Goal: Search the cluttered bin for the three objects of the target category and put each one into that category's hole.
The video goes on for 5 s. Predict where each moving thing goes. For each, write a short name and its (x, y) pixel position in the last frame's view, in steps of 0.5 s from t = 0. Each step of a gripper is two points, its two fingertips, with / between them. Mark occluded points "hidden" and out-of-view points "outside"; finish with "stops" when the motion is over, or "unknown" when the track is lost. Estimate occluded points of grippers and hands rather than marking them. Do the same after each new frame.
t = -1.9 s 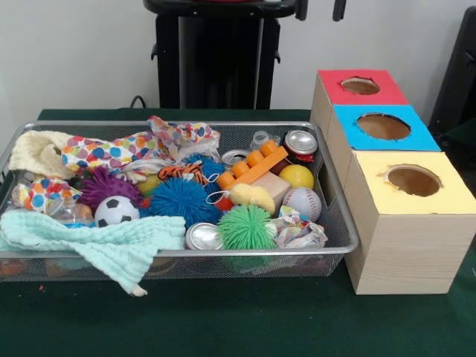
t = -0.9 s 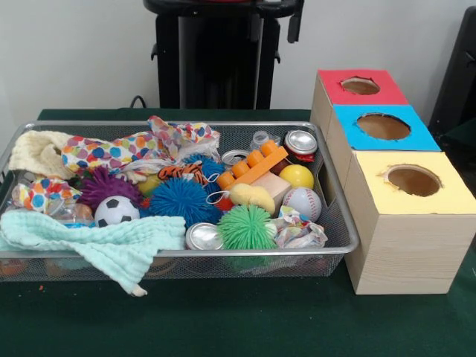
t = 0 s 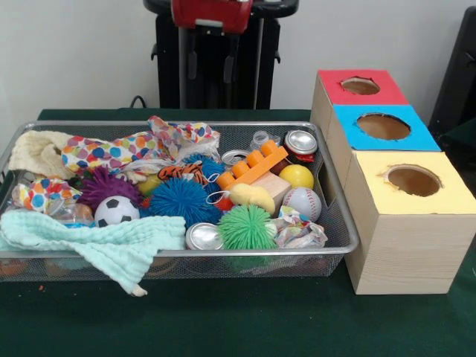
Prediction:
gripper: (222, 79)/(193, 76) (205, 90)/(177, 86) (201, 96)/(173, 93) (203, 108)/(175, 105) (234, 108)/(208, 106) (265, 101)/(241, 100) (267, 103)/(244, 103) (268, 103)/(246, 104) (278, 96)/(256, 98) (287, 94)/(264, 96) (294, 107)/(271, 109)

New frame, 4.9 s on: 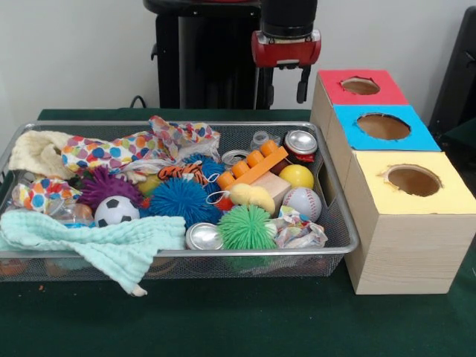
gripper: (294, 101)/(271, 103) (285, 115)/(261, 117) (265, 122)/(240, 124) (263, 126)/(239, 129) (269, 129)/(246, 133) (268, 131)/(246, 135) (260, 131)/(238, 136) (263, 134)/(241, 139) (264, 136)/(242, 142) (265, 137)/(243, 142) (276, 136)/(254, 142)

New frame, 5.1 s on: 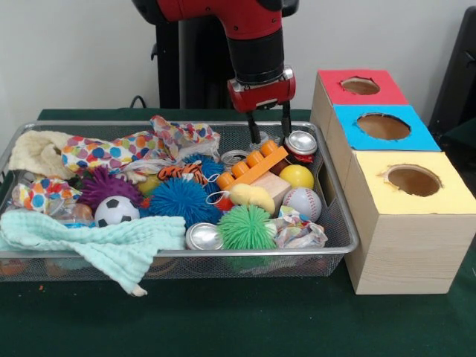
gripper: (282, 136)/(260, 143) (284, 136)/(262, 143) (284, 136)/(261, 143) (273, 137)/(250, 143) (263, 138)/(240, 144) (267, 138)/(244, 145) (268, 136)/(245, 143) (264, 133)/(242, 139) (260, 132)/(238, 139) stops

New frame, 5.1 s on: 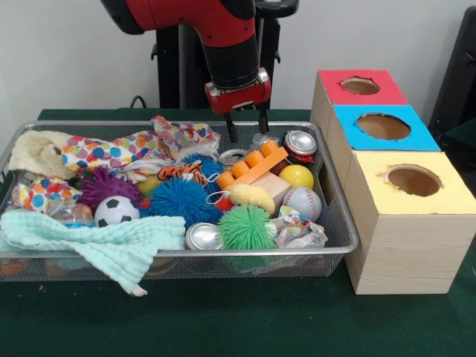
gripper: (260, 135)/(238, 142) (258, 136)/(237, 143) (257, 137)/(236, 144) (254, 137)/(233, 144) (254, 137)/(233, 145) (254, 138)/(232, 145) (254, 141)/(233, 148) (254, 142)/(233, 150) (256, 144)/(235, 152) (258, 145)/(238, 152) (259, 145)/(239, 153)

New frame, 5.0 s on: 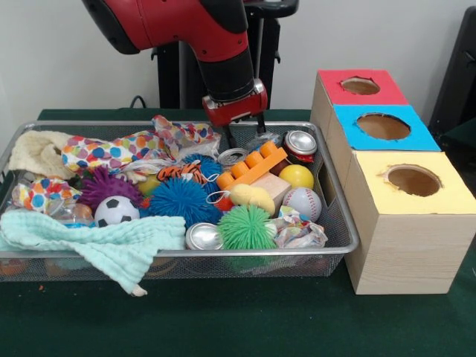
gripper: (259, 145)/(239, 153) (259, 144)/(238, 152) (249, 147)/(249, 147) (255, 147)/(255, 147) (248, 141)/(248, 141) (242, 136)/(242, 136) (255, 132)/(232, 140) (261, 133)/(238, 141) (266, 136)/(245, 144) stops

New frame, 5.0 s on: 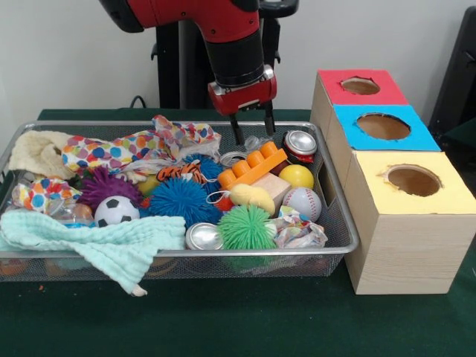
gripper: (266, 136)/(244, 144) (272, 136)/(251, 144) (281, 135)/(260, 143) (278, 135)/(257, 143) (273, 135)/(252, 143) (270, 135)/(249, 143) (269, 134)/(248, 142) (265, 136)/(244, 144) (265, 136)/(245, 143) (266, 133)/(245, 140) (267, 132)/(246, 139)

